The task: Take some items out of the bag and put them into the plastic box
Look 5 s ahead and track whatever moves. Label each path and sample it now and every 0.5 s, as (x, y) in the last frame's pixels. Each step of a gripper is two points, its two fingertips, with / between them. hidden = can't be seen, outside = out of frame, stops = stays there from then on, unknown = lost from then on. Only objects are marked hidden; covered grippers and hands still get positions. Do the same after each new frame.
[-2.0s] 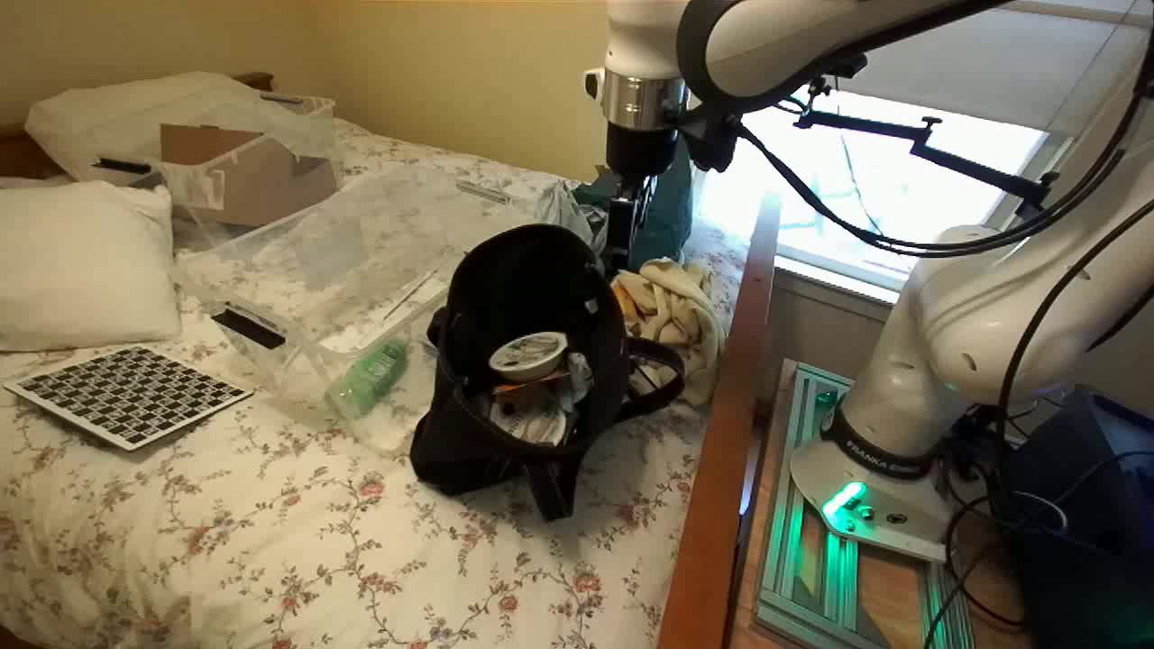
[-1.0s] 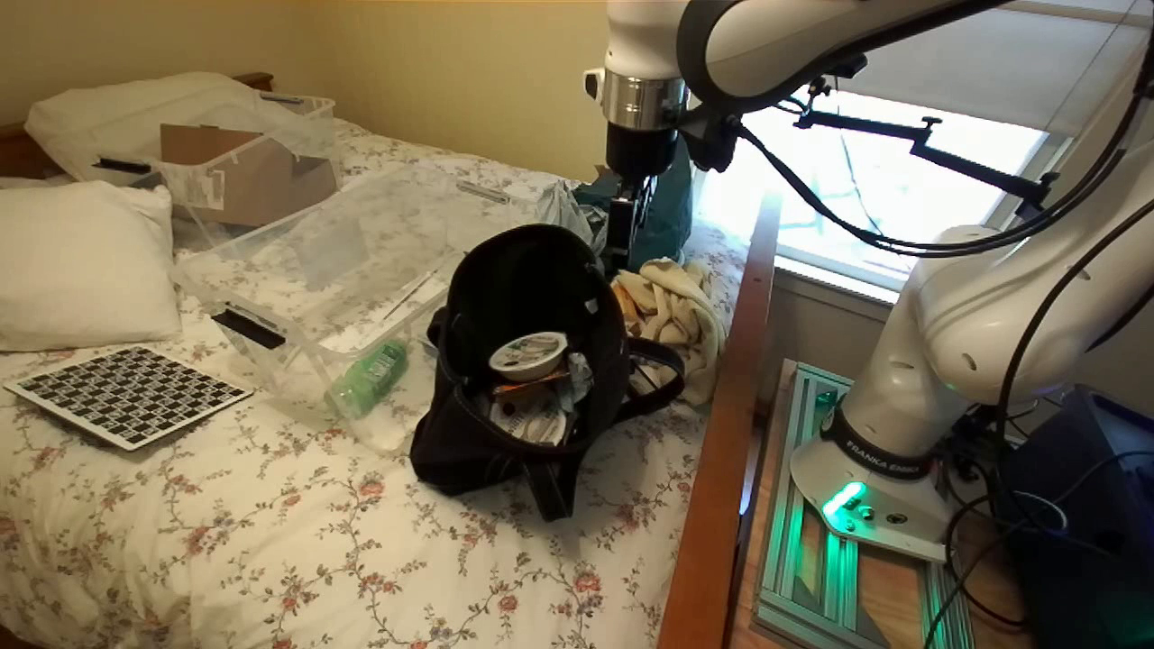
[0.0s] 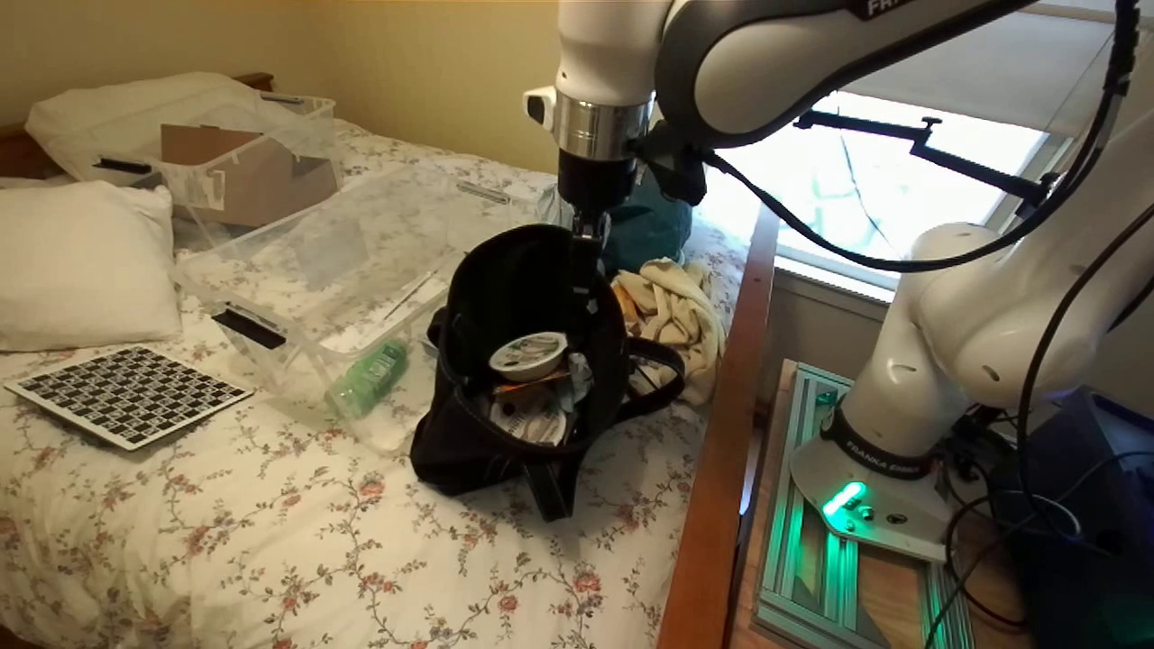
gripper: (585, 254)/(578, 298) (579, 258)/(572, 303) (542, 302)/(536, 354) (551, 333)/(544, 384) (549, 341)/(543, 390) (555, 344)/(546, 392) (545, 347)/(532, 394) (536, 353)/(524, 389) (536, 350)/(528, 373) (562, 328)/(555, 344) (585, 308)/(576, 325)

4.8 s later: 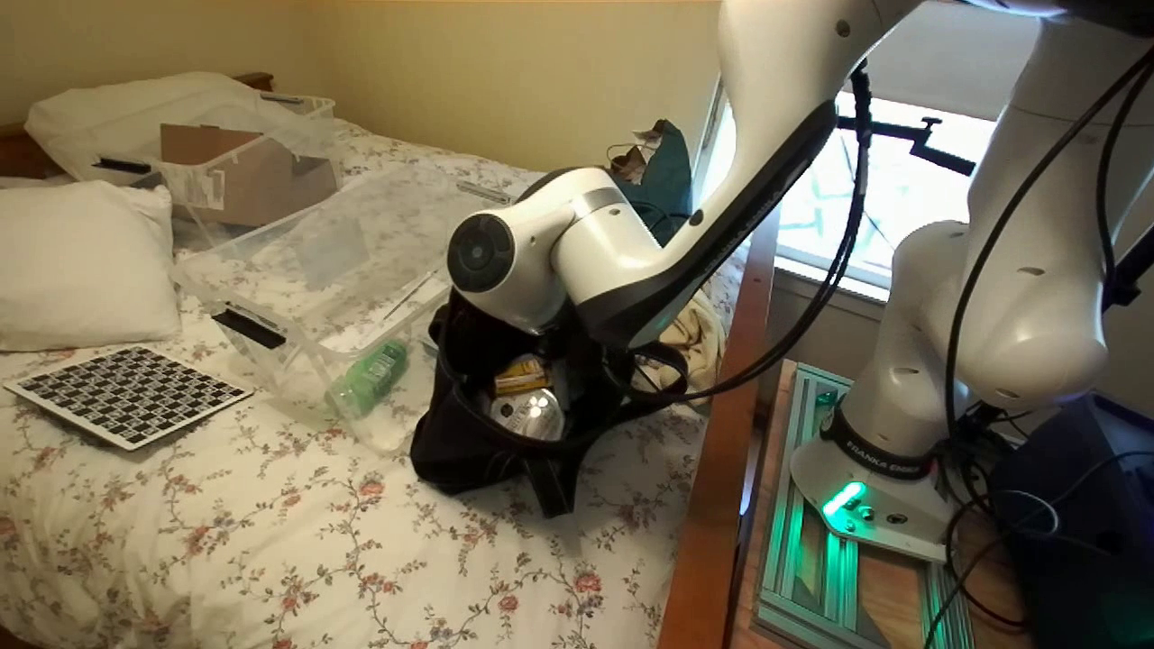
white round container: hidden hidden hidden (539, 202) (530, 183) (520, 159) (510, 139) (506, 150) (463, 178) (418, 196) (382, 220)
dark flat blister package: hidden hidden hidden (508, 234) (497, 216) (483, 193) (471, 173) (466, 182) (427, 207) (388, 231) (357, 258)
gripper: (578, 315)/(570, 332) (593, 293)/(584, 310) (598, 254)/(588, 274) (567, 212)/(558, 234) (554, 185)/(545, 208) (549, 163)/(539, 185) (533, 148)/(523, 170) (530, 159)/(521, 180) (484, 180)/(477, 201) (434, 193)/(430, 214) (407, 219)/(406, 240)

